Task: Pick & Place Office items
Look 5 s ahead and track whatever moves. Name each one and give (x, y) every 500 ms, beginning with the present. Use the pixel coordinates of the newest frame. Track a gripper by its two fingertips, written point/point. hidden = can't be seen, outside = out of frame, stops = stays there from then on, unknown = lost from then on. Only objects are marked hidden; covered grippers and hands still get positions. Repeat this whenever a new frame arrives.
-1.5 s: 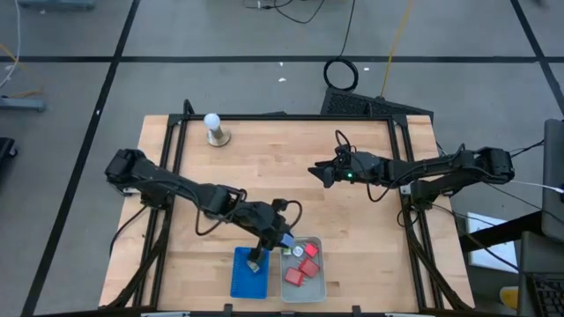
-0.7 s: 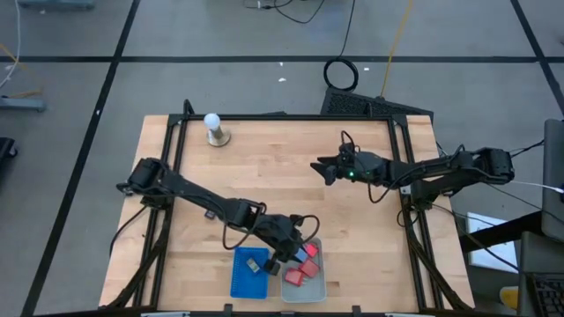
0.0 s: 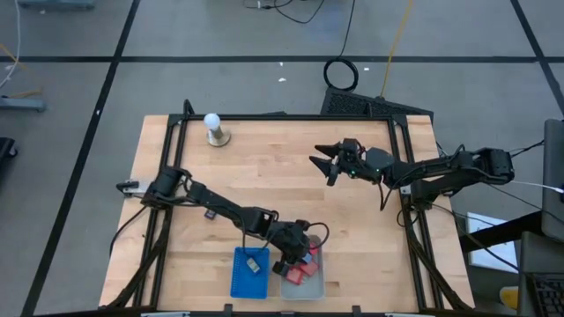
light blue charger: (304, 257) hidden hidden hidden (295, 247) stops
robot's left gripper: (310, 256)/(307, 262) (311, 250)/(308, 257) (312, 250)/(308, 259) (303, 231)/(301, 239) (271, 209)/(273, 216) (233, 204)/(239, 212) (215, 199)/(228, 209) (207, 195)/(220, 205) (205, 203)/(218, 212) (203, 208)/(216, 216) (204, 208)/(216, 216)
robot's right gripper: (309, 156)/(314, 147) (309, 157)/(314, 147) (309, 157)/(314, 148) (309, 159)/(314, 150) (308, 164)/(313, 155) (307, 172)/(310, 161) (323, 178)/(321, 163) (334, 187)/(334, 172) (343, 194)/(343, 178) (345, 192)/(346, 175) (346, 190)/(346, 174)

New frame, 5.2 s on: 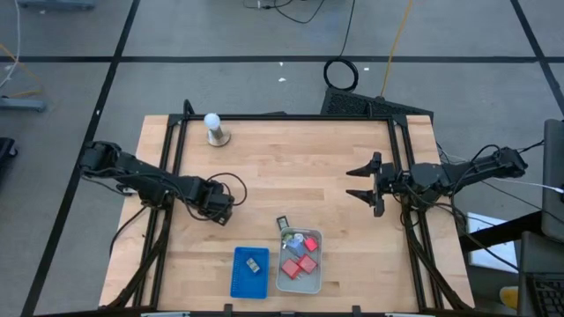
dark blue memory card: hidden hidden hidden hidden hidden (248, 217) (245, 231) hidden hidden hidden hidden
robot's left gripper: (203, 208)/(215, 216) (205, 211)/(217, 218) (209, 212)/(216, 217) (210, 213)/(217, 217) (226, 213)/(231, 218) (240, 217)/(244, 224) (239, 235)/(241, 243) (247, 256)/(249, 265) (253, 264)/(255, 273) (254, 262)/(257, 271) (257, 253)/(261, 260)
robot's right gripper: (346, 190)/(346, 174) (346, 189)/(346, 172) (346, 188)/(346, 172) (346, 189)/(346, 172) (344, 190)/(345, 174) (343, 190)/(344, 174) (343, 190)/(344, 174) (343, 189)/(344, 173) (343, 189)/(344, 173) (352, 195)/(350, 178) (360, 193)/(359, 176)

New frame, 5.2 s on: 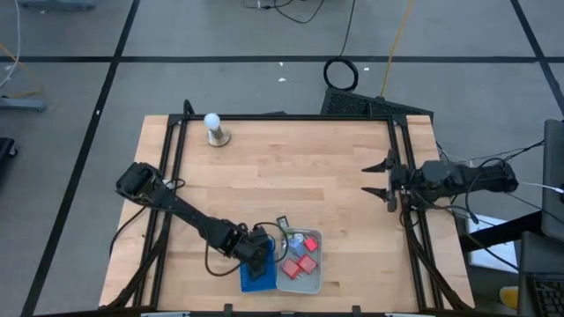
robot's left gripper: (259, 252)/(262, 259) (257, 257)/(260, 265) (256, 257)/(260, 270) (267, 258)/(271, 271) (262, 248)/(267, 263) (270, 226)/(273, 244) (272, 211)/(273, 230) (271, 203)/(260, 219) (285, 197)/(272, 210) (290, 198)/(277, 210) (290, 213)/(276, 223)

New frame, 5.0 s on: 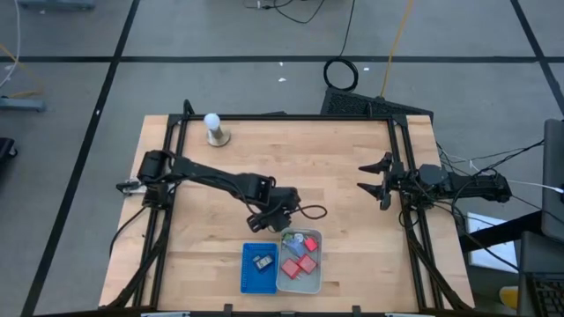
robot's left gripper: (290, 213)/(276, 223) (295, 212)/(281, 223) (293, 214)/(279, 224) (292, 215)/(278, 225) (292, 215)/(278, 225) (288, 218)/(274, 228) (284, 219)/(275, 226) (281, 222)/(278, 224) (283, 216)/(281, 218) (281, 194)/(279, 196) (271, 206)/(270, 209)

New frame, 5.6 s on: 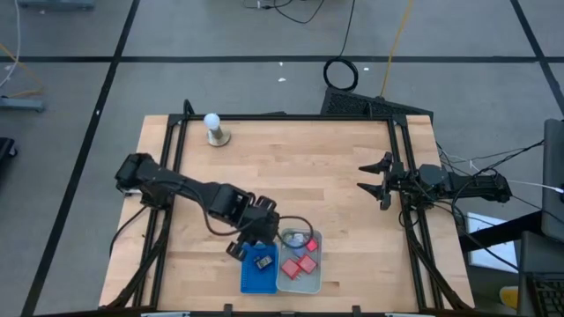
robot's left gripper: (264, 235)/(262, 239) (261, 249)/(259, 252) (262, 255)/(261, 258) (260, 255)/(259, 258) (260, 253)/(259, 256) (262, 250)/(258, 258) (268, 250)/(263, 261) (275, 229)/(270, 245) (288, 209)/(283, 226) (256, 172)/(256, 187) (235, 183)/(231, 199)

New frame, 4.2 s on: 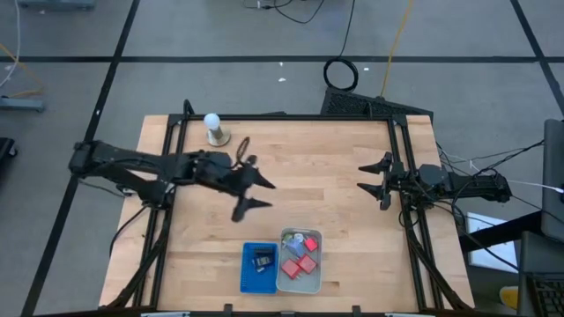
robot's left gripper: (278, 191)/(274, 207) (243, 168)/(243, 184) (232, 189)/(227, 205) (229, 187)/(224, 203) (225, 190)/(219, 206) stops

